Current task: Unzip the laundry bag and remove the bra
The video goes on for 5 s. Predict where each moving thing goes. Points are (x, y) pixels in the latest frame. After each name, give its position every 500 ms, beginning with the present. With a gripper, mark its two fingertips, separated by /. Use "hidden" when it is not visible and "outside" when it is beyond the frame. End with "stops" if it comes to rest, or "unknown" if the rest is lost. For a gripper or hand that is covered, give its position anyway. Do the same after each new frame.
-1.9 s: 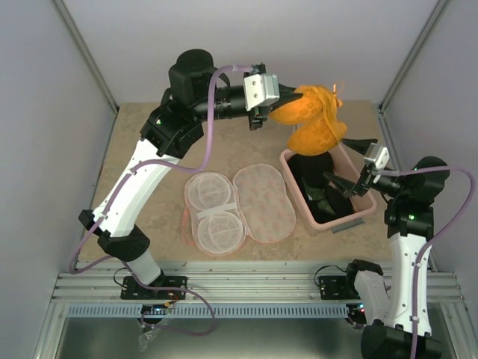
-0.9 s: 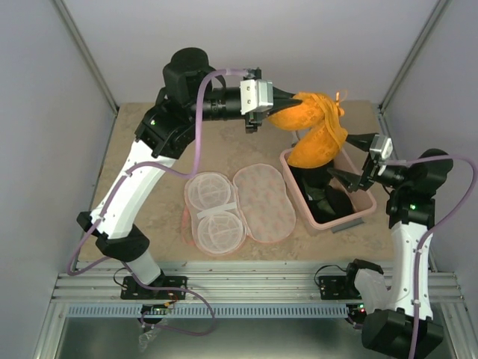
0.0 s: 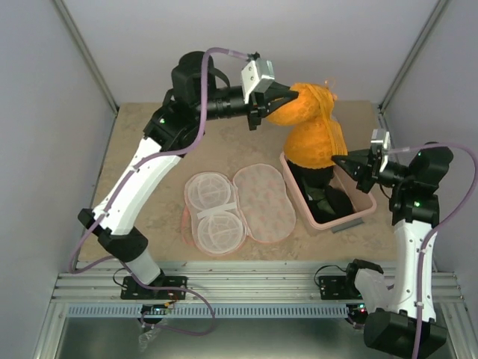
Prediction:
orange bra: (310, 126) (323, 158) (327, 175) (327, 179) stops
pink floral mesh laundry bag: (239, 209) (239, 209) (239, 209) (239, 209) (239, 209) (239, 209) (239, 209) (239, 209) (237, 208) (221, 199) (220, 200)
robot's left gripper: (296, 94)/(296, 94) (319, 133)/(319, 133) (320, 149)/(320, 149) (308, 154)/(314, 155) (311, 140)/(326, 147) (258, 101)/(281, 112) (172, 179)/(195, 171) (177, 218)/(190, 205) (195, 220)/(196, 218) (177, 190)/(177, 190) (174, 199)/(174, 199)
robot's right gripper: (334, 156)/(334, 156) (342, 174)/(342, 174) (347, 193)/(347, 193) (351, 198)/(355, 200) (354, 176)/(365, 179) (312, 159)/(321, 159) (310, 149)/(319, 149) (246, 172)/(258, 166) (239, 192)/(250, 186) (249, 197)/(261, 193) (257, 201)/(270, 197)

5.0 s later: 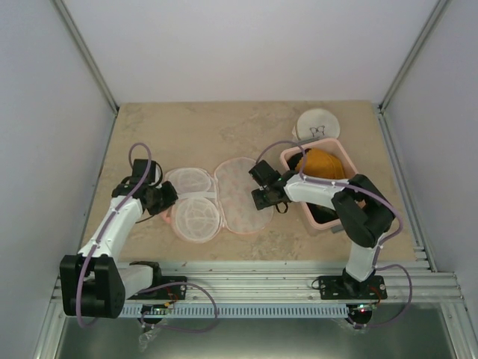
pink floral mesh laundry bag: (220, 200) (220, 200) (219, 200) (233, 195) (234, 200) (226, 203) stops
robot's left gripper: (174, 199)/(174, 199) (174, 199)/(174, 199) (175, 202)/(175, 202) (194, 212)/(194, 212) (201, 213)/(210, 206) (186, 208)/(202, 192) (178, 201)/(191, 182) (176, 200)/(189, 181) (171, 190)/(185, 173) (144, 158)/(170, 156) (137, 175)/(164, 170)
robot's right gripper: (257, 201)/(270, 197) (264, 194)/(278, 191) (260, 191)/(260, 191) (263, 167)/(263, 167) (244, 176)/(244, 176) (211, 187)/(211, 187) (203, 205)/(203, 205) (186, 204)/(206, 194) (233, 156)/(254, 139) (347, 131)/(377, 128) (357, 165)/(388, 168)

